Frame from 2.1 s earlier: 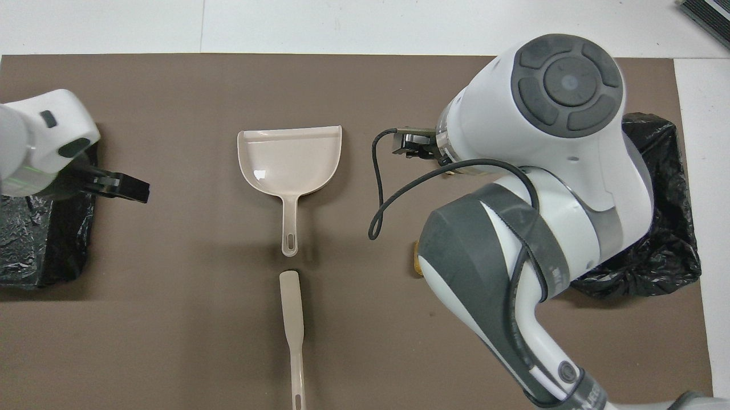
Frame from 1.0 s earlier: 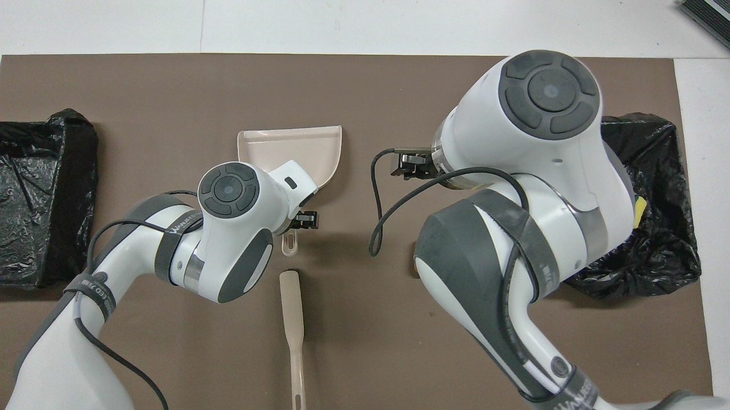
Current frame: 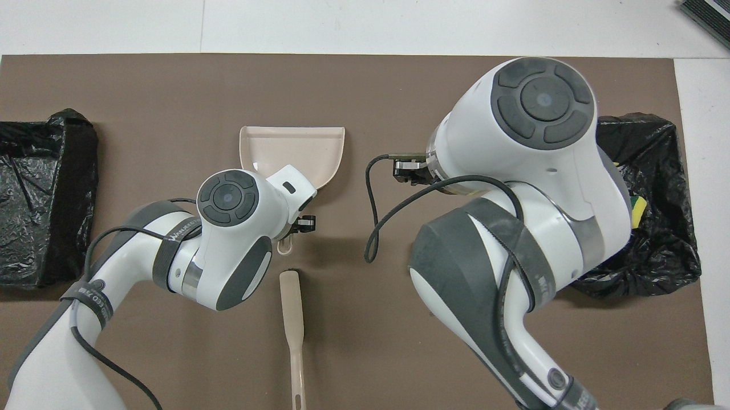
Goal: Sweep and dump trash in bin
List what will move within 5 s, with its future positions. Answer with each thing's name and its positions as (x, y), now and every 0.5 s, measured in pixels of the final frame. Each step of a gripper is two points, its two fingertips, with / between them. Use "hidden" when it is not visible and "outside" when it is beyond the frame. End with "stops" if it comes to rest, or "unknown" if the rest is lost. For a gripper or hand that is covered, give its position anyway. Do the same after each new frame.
beige dustpan: (291, 174) (251, 123) (219, 111) (194, 106) (196, 132) (197, 137) (203, 143) (220, 162) (242, 183) (300, 230) (319, 239)
beige hand brush: (293, 339) (293, 339) (293, 339) (293, 339) (293, 339) (293, 339) (307, 333) (370, 315) (414, 308) (473, 299) (431, 283)
yellow-green sponge piece: hidden hidden hidden (477, 268) (477, 268) (477, 268) (477, 268) (477, 268) (478, 268) (468, 268) (422, 267)
robot's left gripper: (291, 221)/(277, 222) (242, 179)/(228, 178) (205, 169)/(190, 167) (164, 171)/(150, 166) (144, 185)/(133, 176) (139, 188)/(130, 178) (138, 188)/(129, 177) (146, 198)/(140, 186) (196, 219)/(194, 205) (235, 244)/(233, 229) (251, 258)/(249, 244)
robot's right gripper: (445, 181)/(414, 179) (420, 200)/(377, 201) (362, 296)/(309, 303) (319, 377)/(272, 386) (324, 384)/(284, 392) (313, 380)/(289, 384) (299, 378)/(287, 379) (355, 360)/(342, 356) (439, 357)/(427, 350) (470, 344)/(458, 338) (413, 321)/(402, 317)

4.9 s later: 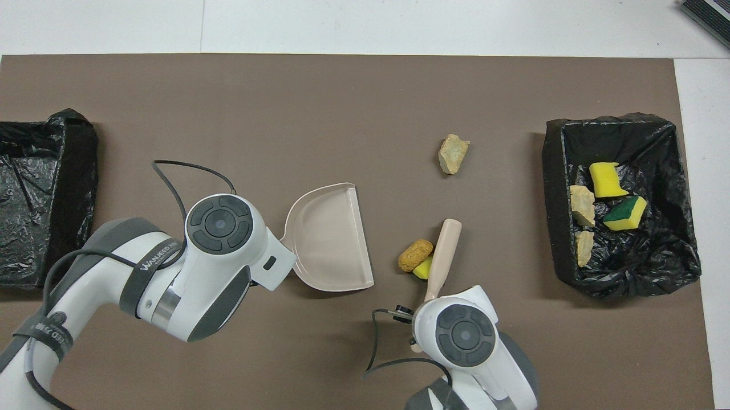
beige dustpan: (319, 239) (319, 239) (303, 232) (278, 217) (272, 197) (284, 178) (293, 183) (291, 185) (290, 187) (287, 194) (292, 202)
beige hand brush: (436, 284) (416, 281) (341, 274) (321, 271) (368, 226) (449, 162) (487, 152) (466, 161) (417, 180) (346, 217) (369, 219)
brown oblong nugget: (415, 255) (399, 247) (324, 222) (284, 210) (277, 191) (287, 172) (296, 178) (294, 181) (292, 182) (294, 191) (299, 197)
yellow-green sponge piece: (427, 268) (406, 265) (324, 261) (292, 260) (300, 237) (312, 216) (323, 219) (320, 222) (320, 223) (320, 233) (323, 241)
pale tan foam chunk: (453, 154) (453, 154) (453, 154) (453, 154) (453, 154) hidden (453, 154) (438, 162) (400, 183) hidden hidden
robot's left gripper: (251, 258)/(249, 243) (250, 259)/(249, 244) (226, 241)/(224, 227) (204, 234)/(202, 220) (206, 212)/(203, 199) (221, 206)/(217, 192) (228, 211)/(224, 198) (226, 214)/(222, 201) (226, 219)/(222, 206) (224, 225)/(220, 212) (230, 230)/(227, 216)
robot's right gripper: (431, 323)/(419, 319) (357, 314)/(346, 311) (316, 327)/(303, 327) (339, 308)/(327, 309) (388, 247)/(375, 249) (460, 197)/(448, 199) (510, 180)/(499, 183) (440, 207)/(429, 209) (373, 239)/(362, 242) (356, 250)/(344, 253) (406, 249)/(395, 251)

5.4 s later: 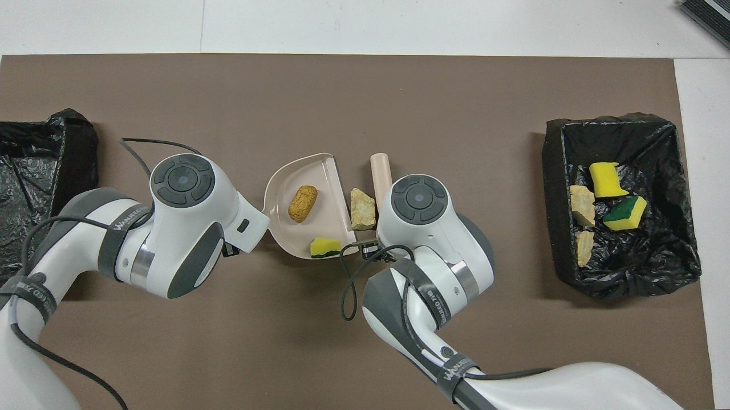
beige dustpan: (295, 208) (289, 205) (268, 196) (238, 179) (192, 165) (78, 179) (11, 186) (2, 187) hidden hidden (6, 157)
beige hand brush: (388, 221) (341, 238) (340, 229) (341, 262) (315, 320) (318, 342) (319, 352) stops
brown oblong nugget: (302, 203) (295, 199) (276, 190) (241, 174) (194, 160) (74, 172) (14, 178) hidden (6, 178) (1, 181) hidden
yellow-green sponge piece: (325, 247) (313, 243) (297, 235) (260, 219) (212, 209) (83, 229) (16, 239) hidden hidden hidden hidden
pale tan foam chunk: (363, 208) (318, 218) (305, 208) (269, 192) (224, 180) (101, 197) (36, 205) hidden (11, 205) (5, 205) hidden
robot's left gripper: (233, 233)/(230, 219) (225, 229)/(222, 216) (194, 218)/(191, 205) (146, 197)/(143, 182) (59, 189)/(57, 174) outside outside outside outside outside outside
robot's right gripper: (386, 264)/(374, 266) (355, 276)/(343, 278) (358, 277)/(346, 279) (336, 343)/(323, 344) (320, 401)/(307, 401) (324, 404)/(312, 404) (327, 399)/(312, 399) (327, 380)/(285, 380) (341, 332)/(290, 326) (424, 267)/(367, 258) (558, 218)/(498, 213)

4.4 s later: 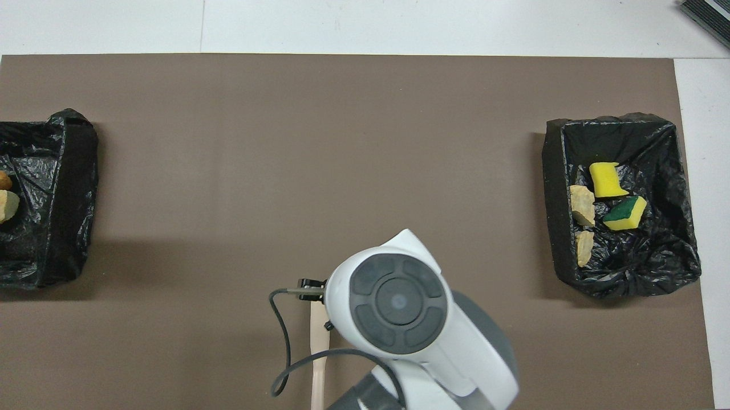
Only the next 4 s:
beige dustpan: hidden (6, 157) (42, 148) (166, 139) (266, 150) (283, 166) stops
robot's left gripper: outside outside outside (176, 192)/(163, 182) (266, 213)/(252, 209) (291, 223)/(277, 224) (284, 206)/(243, 209) (177, 160)/(130, 163) (102, 176)/(44, 175)
robot's right gripper: (400, 279)/(344, 271) (527, 228)/(468, 220) (604, 205)/(541, 205) (634, 192)/(571, 189) (640, 190)/(578, 186) (638, 193)/(575, 190) (653, 197)/(589, 193) (647, 197)/(582, 193) (657, 196)/(593, 191)

